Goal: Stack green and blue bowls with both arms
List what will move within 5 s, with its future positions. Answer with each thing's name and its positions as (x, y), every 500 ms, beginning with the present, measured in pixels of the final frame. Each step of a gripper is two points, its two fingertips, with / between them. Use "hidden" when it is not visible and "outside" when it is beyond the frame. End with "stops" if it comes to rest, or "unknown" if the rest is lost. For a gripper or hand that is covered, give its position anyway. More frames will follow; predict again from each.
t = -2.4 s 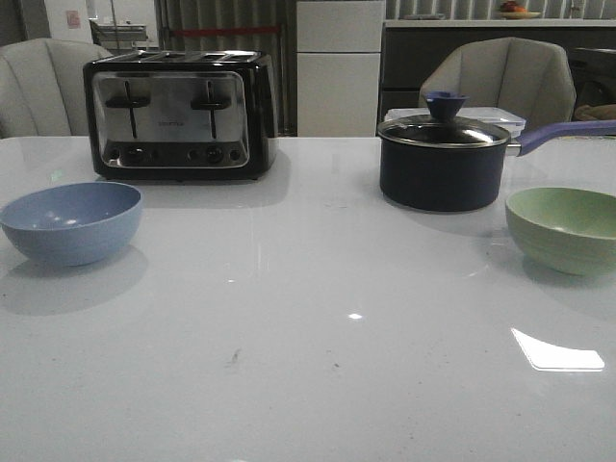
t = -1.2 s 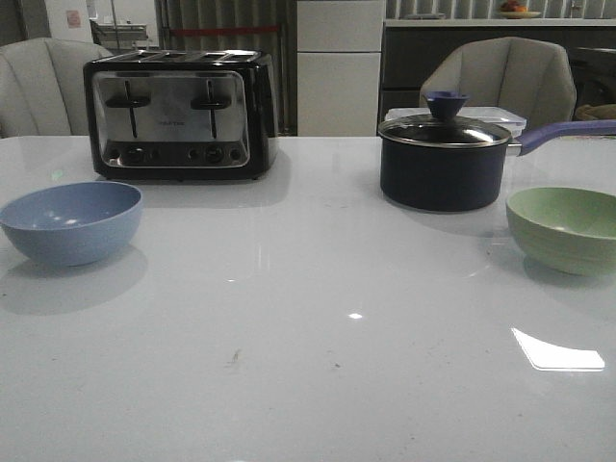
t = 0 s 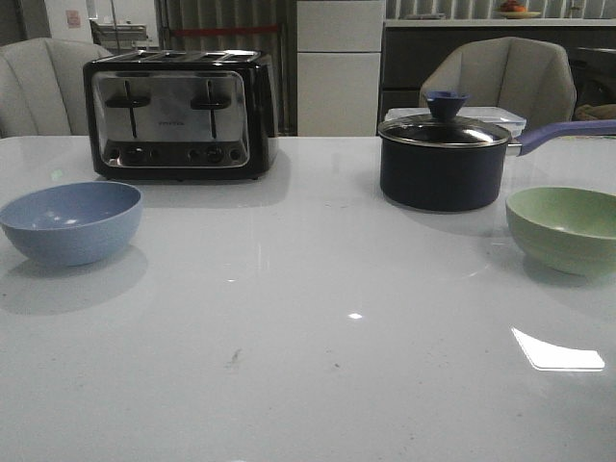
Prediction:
green bowl: (572, 231) (572, 231) (572, 231) (572, 231) (565, 217) (457, 206) (328, 261) (311, 301) stops
robot's right gripper: outside outside outside outside outside (507, 167)/(526, 167) (366, 255)/(384, 252) (350, 284)/(389, 278) (365, 165)/(409, 151) (560, 117)/(596, 98) (580, 103)/(614, 85)

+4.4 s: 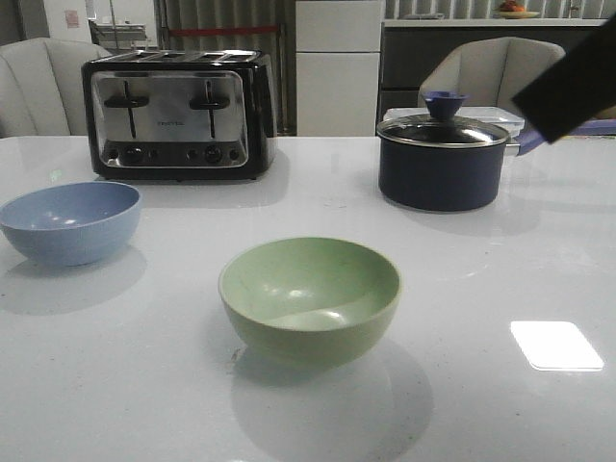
blue bowl: (71, 223) (71, 223) (71, 223) (71, 223) (76, 222) (64, 126) (145, 172) (228, 222) (311, 271) stops
robot's left gripper: outside outside outside/(5, 186) (8, 227)/(52, 229) (26, 226)/(39, 227) (1, 117)/(15, 118) (141, 85)/(152, 87) (250, 189)/(261, 192) (262, 238)/(278, 243) (243, 128)/(283, 135) (85, 11)/(124, 20)
robot's right gripper: (521, 127)/(561, 108) (580, 103)/(614, 85) (580, 103)/(614, 85) (581, 104)/(614, 86) (581, 104)/(614, 86) (582, 104)/(614, 86) (582, 104)/(614, 86) (582, 104)/(614, 86) (582, 104)/(614, 86) (583, 103)/outside outside

